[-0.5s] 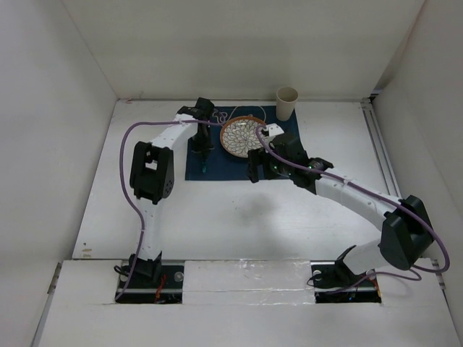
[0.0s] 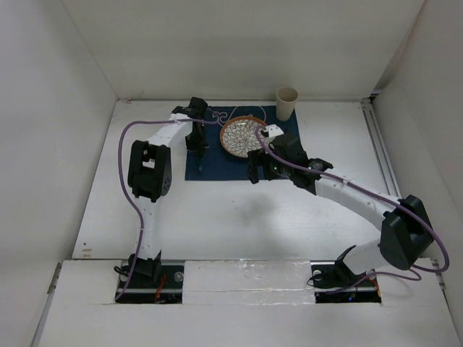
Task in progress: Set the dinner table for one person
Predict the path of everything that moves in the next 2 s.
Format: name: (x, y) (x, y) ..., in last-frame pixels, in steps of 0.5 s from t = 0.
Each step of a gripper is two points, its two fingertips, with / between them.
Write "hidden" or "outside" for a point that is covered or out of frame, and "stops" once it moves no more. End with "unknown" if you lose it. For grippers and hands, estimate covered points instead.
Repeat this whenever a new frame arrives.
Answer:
robot's left gripper: (200, 156)/(202, 156) (204, 157)/(205, 156) (204, 158)/(205, 158) (196, 157)/(212, 153) (156, 134)/(183, 121)
robot's right gripper: (246, 174)/(265, 167) (246, 176)/(265, 169) (246, 176)/(265, 169) (251, 175)/(271, 169) (300, 152)/(325, 154)

